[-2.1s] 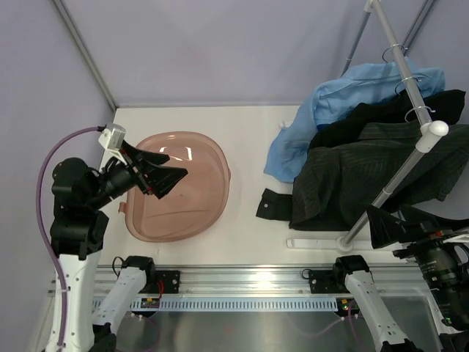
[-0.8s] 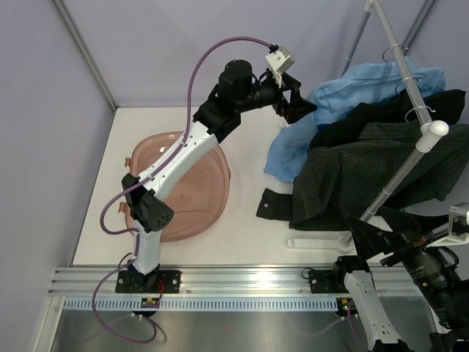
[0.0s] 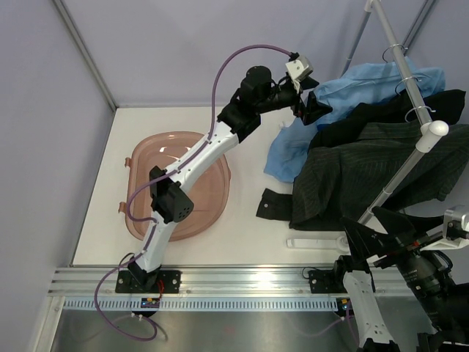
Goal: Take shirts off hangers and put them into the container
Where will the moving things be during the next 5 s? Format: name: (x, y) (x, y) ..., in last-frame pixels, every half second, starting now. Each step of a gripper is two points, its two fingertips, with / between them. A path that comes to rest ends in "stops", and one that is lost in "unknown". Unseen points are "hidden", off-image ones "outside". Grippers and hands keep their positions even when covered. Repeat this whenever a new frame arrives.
light blue shirt: (344, 114) (345, 114) (346, 114) (344, 112) (341, 107) (318, 118) (282, 130) (263, 148) (257, 158) (254, 161) (254, 161)
pink hanger: (383, 81) (383, 81) (384, 82) (381, 77) (376, 66) (349, 85) (306, 93) (280, 110) (275, 120) (273, 123) (273, 123)
robot's left gripper: (317, 85)/(331, 107) (327, 81)/(335, 97) (335, 93)/(336, 96) (334, 93)/(334, 94) (326, 69)/(326, 70) (306, 92)/(307, 93) (270, 97)/(270, 98) (240, 121)/(240, 121) (241, 128)/(241, 128) stops
robot's right gripper: (346, 215)/(375, 205) (345, 213)/(373, 204) (346, 211)/(373, 202) (345, 207)/(369, 200) (345, 204)/(369, 197) (343, 192)/(367, 185) (337, 166)/(356, 159) (302, 98)/(309, 95) (284, 92)/(293, 89) (277, 91)/(289, 91) (284, 94)/(295, 94)

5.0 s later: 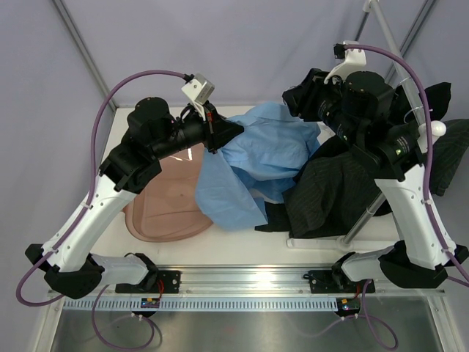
light blue shirt: (254, 161) (254, 161) (259, 164) (262, 163) (253, 161) (253, 166) (261, 172) (256, 182) (256, 183) (255, 182) (252, 181)
pink hanger: (273, 123) (273, 123) (280, 124) (286, 121) (286, 112) (291, 105) (300, 119) (290, 131) (283, 132) (278, 132) (272, 132)
robot's left gripper: (242, 127)/(243, 128) (244, 129)/(244, 130) (230, 136)/(239, 145) (232, 156)/(233, 156) (201, 156)/(201, 156) (201, 170)/(201, 170) (213, 166)/(225, 175) (228, 121)/(236, 136) (251, 140)/(255, 147) (246, 143)/(247, 143) (233, 139)/(234, 140)
robot's right gripper: (284, 94)/(296, 94) (281, 92)/(281, 92) (288, 87)/(288, 87) (296, 82)/(296, 82) (299, 77)/(299, 77) (304, 61)/(304, 61) (317, 70)/(317, 70) (297, 91)/(297, 91) (289, 83)/(289, 83) (285, 85)/(285, 85) (275, 129)/(303, 118)

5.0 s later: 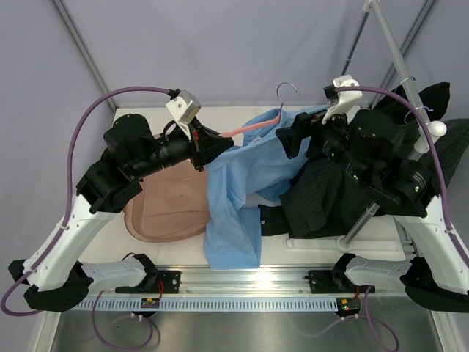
light blue shirt: (252, 180) (242, 179) (218, 184) (214, 192) (220, 194) (243, 196) (258, 201) (251, 211) (246, 219) stops
pink hanger: (271, 132) (246, 136) (211, 144) (204, 154) (195, 156) (183, 154) (183, 147) (247, 117) (319, 85) (345, 82) (367, 70)
black shirt: (375, 132) (375, 132) (375, 132) (375, 132) (374, 130) (371, 123) (369, 118) (370, 120) stops
hanger with metal hook: (396, 110) (396, 110) (396, 110) (396, 110) (394, 107) (391, 97) (389, 90) (390, 92) stops
robot's left gripper: (232, 139)/(233, 140) (206, 148)/(206, 149) (161, 167)/(162, 168) (154, 178)/(154, 179) (147, 179)/(148, 180) (145, 183)/(145, 184) (127, 179)/(127, 180) (226, 124)/(227, 125) (284, 86)/(284, 86) (306, 86)/(307, 86) (327, 79)/(328, 80)
robot's right gripper: (277, 130)/(305, 120) (280, 135)/(311, 122) (277, 152)/(303, 130) (262, 155)/(283, 134) (281, 142)/(281, 142) (324, 121)/(324, 121) (323, 125)/(323, 125) (274, 172)/(274, 172) (273, 204)/(273, 204) (276, 206)/(276, 206) (273, 209)/(273, 209)

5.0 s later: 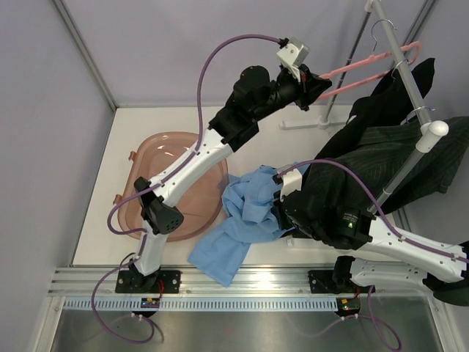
light blue shirt: (245, 220) (245, 220) (245, 220) (245, 220) (245, 220) (245, 220) (238, 226) (236, 229) (235, 231) (228, 217) (212, 175)
pink hanger: (369, 69) (369, 74) (371, 71) (375, 75) (374, 77) stops
robot's left gripper: (328, 81)/(329, 81) (333, 85)/(334, 86) (337, 89)/(338, 90) (341, 93)/(342, 94) (315, 101)/(328, 112) (181, 115)/(202, 133) (224, 179)/(232, 202) (240, 183)/(246, 207) (259, 189)/(260, 198) (243, 169)/(243, 169) (182, 89)/(182, 90)
robot's right gripper: (273, 210)/(273, 210) (272, 210)/(272, 210) (273, 210)/(273, 210) (273, 209)/(273, 209) (272, 209)/(272, 209) (263, 196)/(263, 196) (247, 184)/(247, 184) (245, 186)/(245, 186) (245, 188)/(245, 188) (252, 181)/(276, 160) (288, 179)/(294, 174)

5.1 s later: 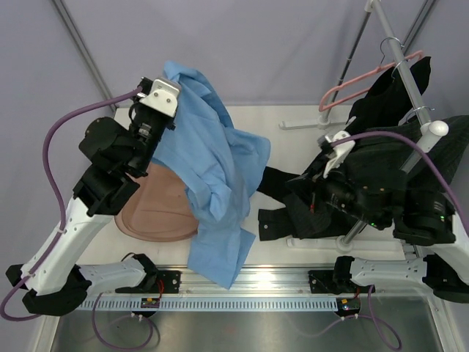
light blue shirt: (209, 169) (174, 140) (136, 118) (143, 117) (148, 112) (139, 95) (151, 122) (170, 164) (179, 187) (180, 190) (181, 193)
robot's left gripper: (174, 80)/(175, 80) (105, 14)/(105, 15) outside outside outside outside (109, 21)/(110, 22) (143, 114)/(144, 114) (178, 163)/(178, 163) (181, 178)/(183, 178) (163, 162)/(186, 162)
robot's right gripper: (285, 182)/(285, 182) (266, 195)/(266, 195) (247, 212)/(247, 212) (217, 225)/(217, 225) (172, 207)/(172, 207) (178, 182)/(178, 182) (200, 197)/(200, 197) (225, 183)/(225, 183) (265, 177)/(265, 177) (264, 210)/(264, 210) (256, 231)/(256, 231)

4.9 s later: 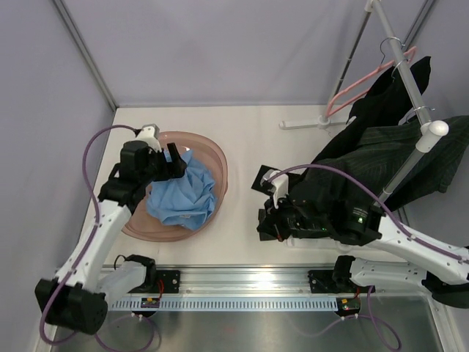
black shirt: (362, 128) (362, 128) (362, 128) (362, 128) (364, 128) (364, 124) (356, 120) (328, 133) (265, 166) (244, 183) (242, 189)
hanger with metal hook: (391, 94) (391, 94) (391, 94) (391, 94) (396, 97) (401, 94) (390, 83) (358, 96) (269, 141) (239, 161) (238, 167)
robot's left gripper: (164, 167)/(186, 165) (224, 104)/(242, 119) (321, 98)/(328, 117) (346, 110)/(354, 131) (350, 114)/(358, 129) (355, 117)/(356, 119) (350, 99)/(351, 101) (321, 110)/(322, 111) (225, 162)/(226, 163) (193, 187)/(194, 188) (201, 181)/(202, 182)
robot's right gripper: (258, 228)/(258, 228) (254, 246)/(254, 246) (259, 252)/(259, 252) (258, 253)/(258, 253) (258, 252)/(258, 252) (259, 251)/(259, 251) (260, 253)/(260, 253) (261, 250)/(261, 250) (246, 237)/(252, 233) (236, 116)/(240, 114) (232, 139)/(238, 135)

